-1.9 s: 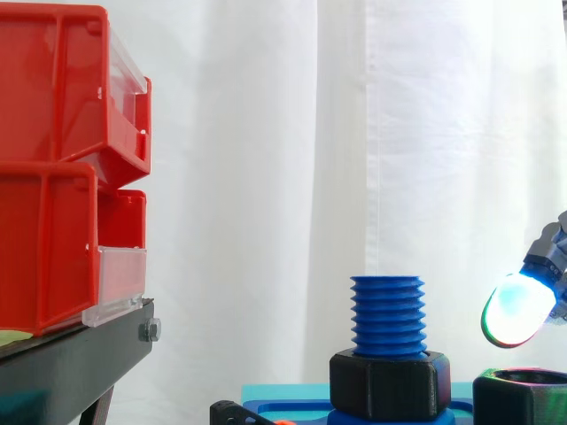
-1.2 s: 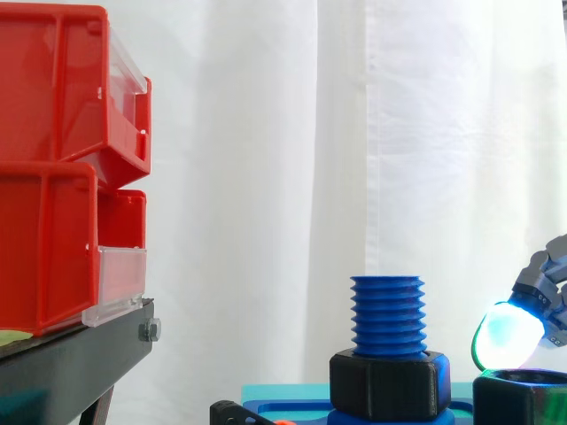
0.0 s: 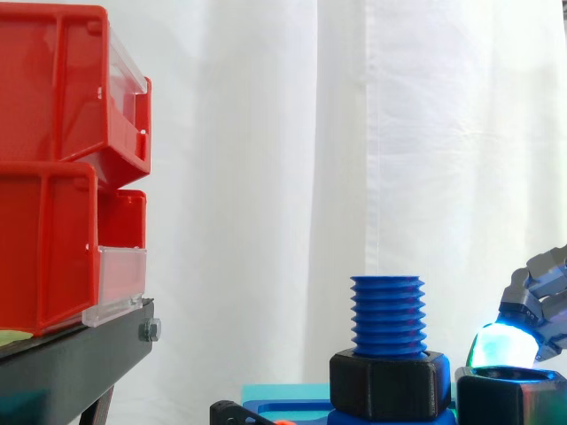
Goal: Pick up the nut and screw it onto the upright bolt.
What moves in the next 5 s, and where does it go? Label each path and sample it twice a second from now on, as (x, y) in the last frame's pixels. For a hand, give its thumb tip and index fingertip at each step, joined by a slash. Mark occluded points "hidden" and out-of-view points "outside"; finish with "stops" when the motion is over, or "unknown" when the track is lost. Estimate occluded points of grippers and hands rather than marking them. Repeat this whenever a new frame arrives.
black hex nut: (514, 402) (513, 401) (513, 401) (512, 400) (512, 400) (512, 400) (512, 400) (520, 401) (524, 402) (526, 401) (534, 374)
five-fingered robot hand: (565, 365)/(487, 388) (563, 359)/(472, 380) (560, 353)/(457, 372) (556, 347)/(442, 365) (565, 370)/(444, 372) (565, 382)/(446, 376) (565, 394)/(449, 382) (565, 397)/(459, 389) (565, 397)/(463, 391) (565, 395)/(466, 393) (565, 361)/(470, 370)

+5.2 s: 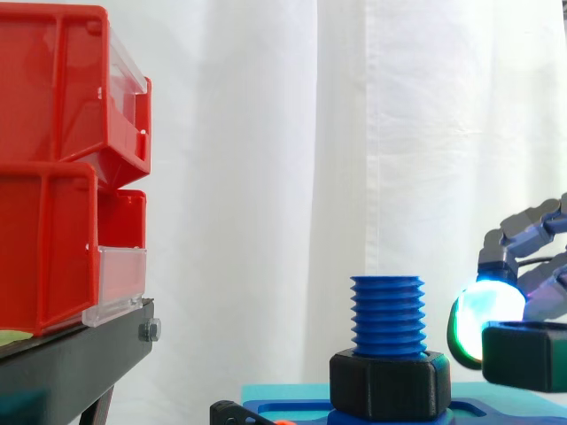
black hex nut: (539, 356) (513, 210) (425, 166) (406, 189) (387, 211) (383, 228) (380, 246) (378, 261) (387, 267) stops
five-fingered robot hand: (565, 340)/(472, 354) (547, 182)/(455, 230) (450, 133)/(388, 195) (431, 156)/(367, 214) (411, 179)/(346, 234) (403, 190)/(340, 253) (395, 200)/(335, 272) (387, 209)/(329, 284) (381, 212)/(319, 269) (382, 216)/(321, 275) (381, 216)/(327, 289)

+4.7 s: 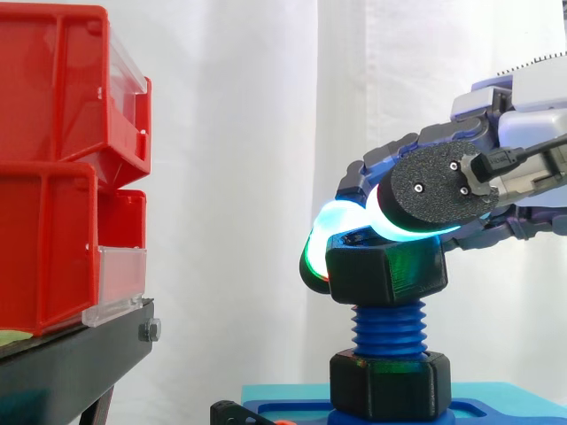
five-fingered robot hand: (382, 218)/(322, 277) (381, 214)/(330, 297) (383, 212)/(329, 299) (382, 211)/(326, 297) (379, 152)/(313, 276) (377, 94)/(299, 256) (374, 35)/(286, 236) (378, 23)/(284, 235) (383, 33)/(286, 243) (385, 62)/(291, 256) (380, 77)/(298, 263)

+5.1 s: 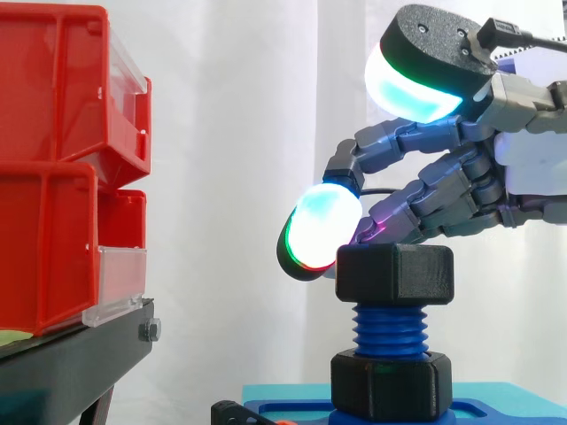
black hex nut: (394, 274) (394, 276) (391, 282) (392, 282) (392, 282) (392, 282) (392, 282) (394, 281) (396, 281) (391, 283) (388, 284)
five-fingered robot hand: (379, 81)/(301, 266) (377, 105)/(309, 272) (376, 138)/(338, 282) (377, 158)/(354, 283) (372, 108)/(308, 262) (368, 58)/(262, 240) (376, 60)/(268, 255) (376, 87)/(294, 274) (378, 116)/(305, 277) (381, 154)/(331, 282) (382, 175)/(345, 283)

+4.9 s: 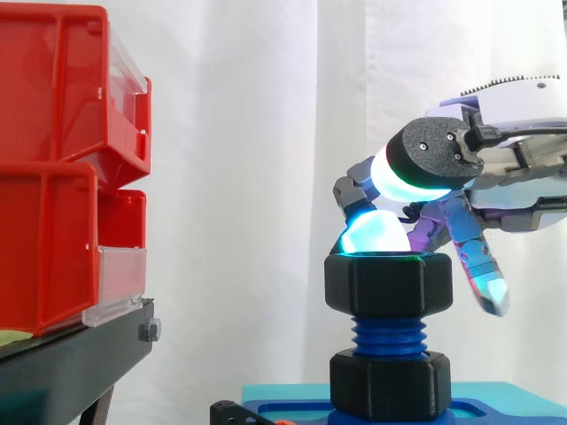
black hex nut: (388, 284) (388, 284) (388, 284) (388, 284) (389, 285) (389, 286) (390, 289) (391, 293) (389, 297) stops
five-fingered robot hand: (383, 176)/(353, 283) (377, 169)/(316, 282) (375, 116)/(280, 255) (376, 72)/(251, 236) (390, 100)/(264, 273) (400, 112)/(268, 283) (402, 144)/(294, 295) (402, 182)/(326, 311) (401, 205)/(344, 322) (394, 194)/(315, 302) (387, 167)/(280, 277)

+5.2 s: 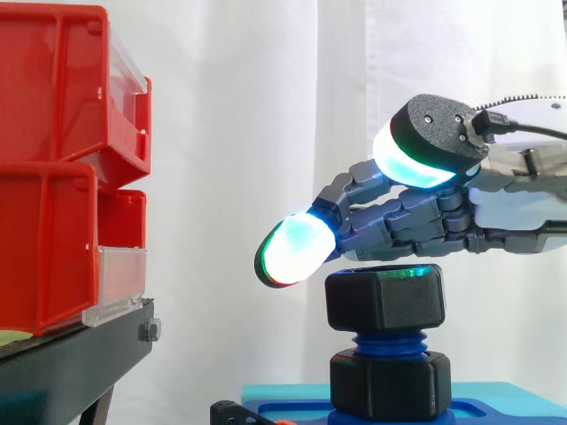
black hex nut: (385, 298) (385, 298) (390, 299) (397, 297) (390, 303) stops
five-fingered robot hand: (386, 156)/(276, 274) (397, 157)/(283, 291) (400, 161)/(286, 296) (402, 192)/(319, 313) (401, 216)/(377, 323) (392, 202)/(342, 299) (380, 159)/(282, 264) (380, 136)/(272, 262) (387, 138)/(281, 276) (394, 140)/(290, 290) (397, 176)/(321, 302)

